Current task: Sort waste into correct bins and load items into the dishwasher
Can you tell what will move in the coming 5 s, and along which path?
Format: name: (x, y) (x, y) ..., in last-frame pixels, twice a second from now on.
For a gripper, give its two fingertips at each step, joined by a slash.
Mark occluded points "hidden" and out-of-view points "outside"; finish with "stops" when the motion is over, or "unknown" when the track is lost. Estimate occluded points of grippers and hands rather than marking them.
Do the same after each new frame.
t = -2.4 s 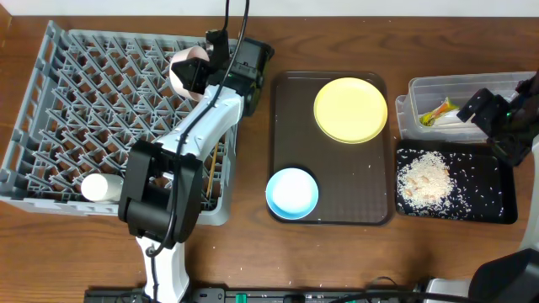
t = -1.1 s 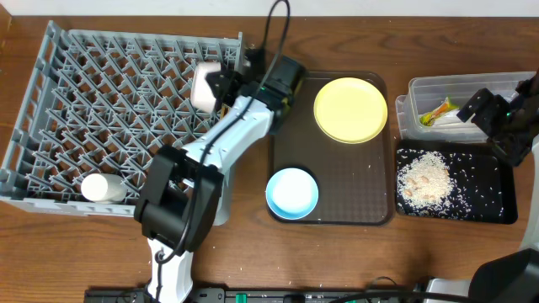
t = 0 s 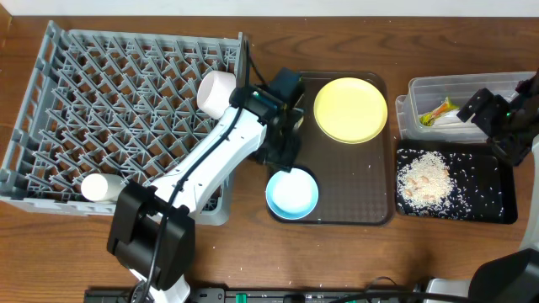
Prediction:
light blue bowl: (292, 194) (298, 195) (309, 197) (292, 185) (232, 152) (178, 135) (176, 133) (200, 133) (178, 137) (180, 139) (182, 140)
robot's left gripper: (270, 160)/(289, 166) (258, 185)/(273, 190) (292, 193)/(300, 197) (292, 197)/(293, 197) (226, 129)/(228, 129) (139, 140)/(141, 140) (165, 131)/(166, 131) (184, 133)/(185, 133) (168, 133)/(169, 133) (171, 135)/(172, 135) (167, 133)/(168, 133)

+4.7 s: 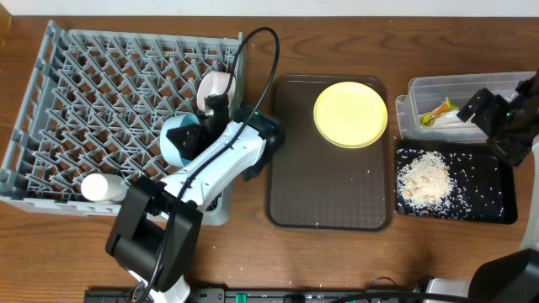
light blue bowl: (181, 140) (183, 140) (185, 141) (187, 141) (185, 136) (183, 132) (187, 136) (197, 153) (202, 157) (205, 157) (207, 157)
robot's left gripper: (168, 133)/(169, 133) (168, 134)/(169, 135) (174, 137)/(176, 137) (180, 128)/(181, 129) (184, 119)/(185, 119) (175, 118)/(176, 119) (182, 125)/(183, 126) (206, 148)/(211, 153) (255, 149)/(270, 153) (301, 106)/(326, 106) (306, 125)/(326, 123)

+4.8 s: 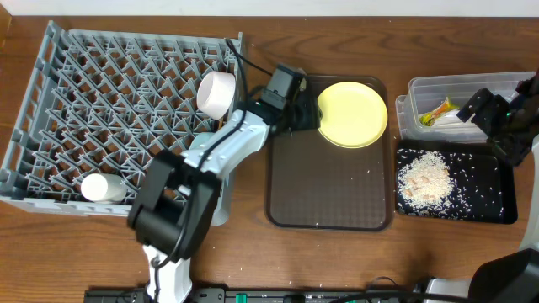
yellow plate: (350, 114) (350, 114) (350, 114) (350, 114) (350, 114) (342, 130) (330, 150) (334, 141) (312, 142) (222, 106) (190, 102)
robot's left gripper: (301, 116)/(322, 113) (313, 133)/(324, 133) (302, 149)/(308, 150) (298, 123)/(315, 125) (292, 128)/(310, 130) (289, 128)/(313, 131) (286, 132)/(312, 134) (294, 130)/(321, 133) (301, 134)/(305, 135) (191, 94)/(197, 94) (167, 90)/(171, 92)
robot's right gripper: (460, 114)/(494, 145) (460, 114)/(494, 145) (445, 102)/(475, 130) (354, 138)/(374, 150) (356, 133)/(373, 148) (366, 161)/(366, 161) (365, 162)/(365, 162) (368, 145)/(368, 145) (363, 142)/(378, 145) (434, 117)/(460, 131) (445, 110)/(475, 127)

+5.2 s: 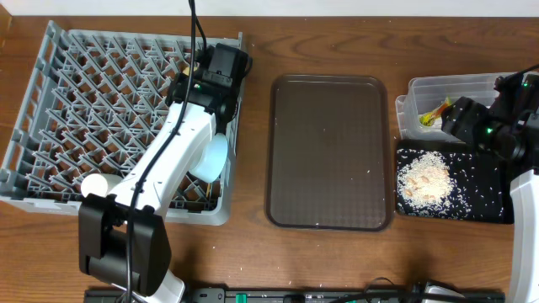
yellow plate: (184, 105) hidden (188, 117) stops
robot's left gripper: (174, 92)/(178, 94) (167, 92)/(195, 102) (148, 100)/(197, 101) (145, 116)/(196, 116) (146, 115)/(196, 115) (146, 116)/(197, 116) (147, 115)/(197, 115) (147, 115)/(197, 115) (147, 115)/(197, 115) (119, 123)/(170, 116) (101, 159)/(146, 145)
robot's right gripper: (444, 112)/(474, 128) (443, 111)/(474, 128) (369, 112)/(406, 111) (333, 121)/(371, 109) (342, 130)/(382, 115) (379, 168)/(428, 151) (374, 180)/(420, 166) (371, 182)/(416, 168) stops

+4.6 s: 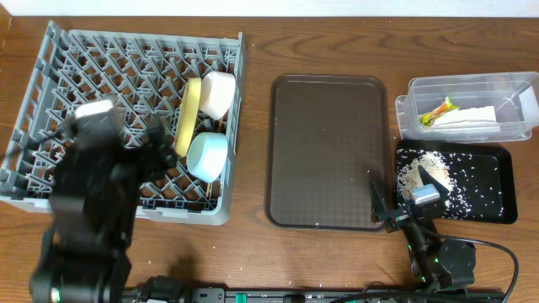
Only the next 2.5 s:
robot's left gripper: (103, 129)/(154, 117) (109, 162)/(152, 149) (135, 170)/(174, 162) (147, 176)/(184, 169) stops

